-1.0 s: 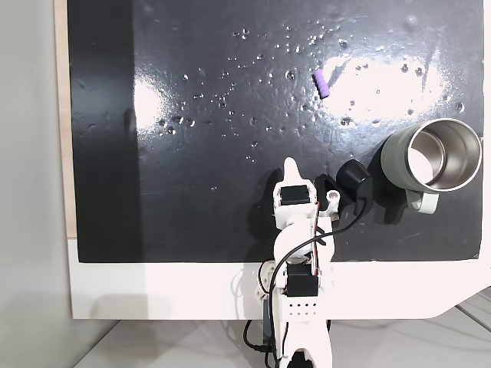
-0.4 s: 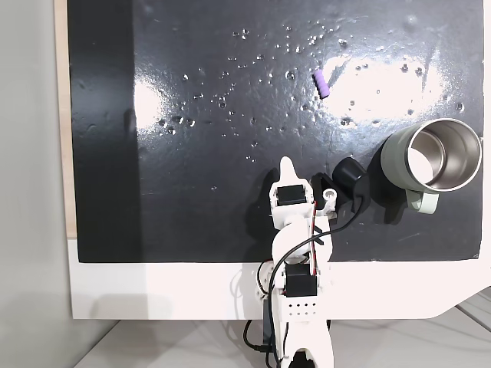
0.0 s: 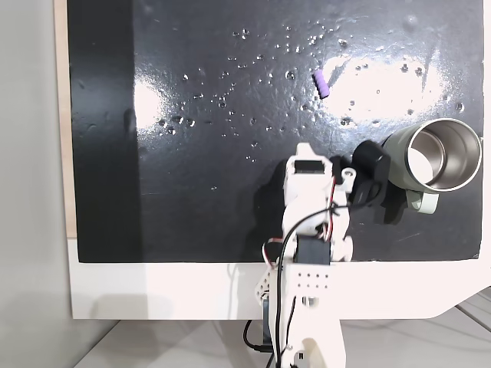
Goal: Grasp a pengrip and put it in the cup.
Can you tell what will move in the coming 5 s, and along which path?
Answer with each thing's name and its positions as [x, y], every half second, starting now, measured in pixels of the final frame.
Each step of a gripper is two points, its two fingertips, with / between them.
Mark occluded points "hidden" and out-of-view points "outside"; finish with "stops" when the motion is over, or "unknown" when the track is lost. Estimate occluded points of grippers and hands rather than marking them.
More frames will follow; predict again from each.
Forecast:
purple pen grip: [321, 84] [321, 84] [321, 84] [321, 84] hidden hidden hidden hidden [321, 92] [351, 110] [401, 141]
gripper: [305, 144]/[305, 144] [310, 120]/[310, 120] [294, 104]/[294, 104] [291, 104]/[292, 103] [310, 102]/[319, 94] [316, 97]/[330, 85] [310, 99]/[322, 86] [311, 99]/[312, 98] [318, 97]/[318, 96] [345, 117]/[346, 115] [418, 165]/[418, 163]

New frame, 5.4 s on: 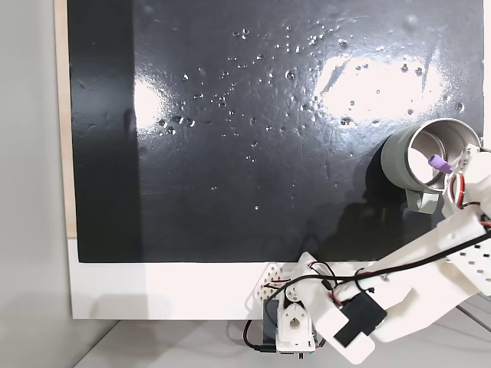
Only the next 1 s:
purple pen grip: [442, 165] [449, 161] [423, 158]
gripper: [456, 172]/[457, 171] [463, 169]/[465, 164] [463, 169]/[478, 140]

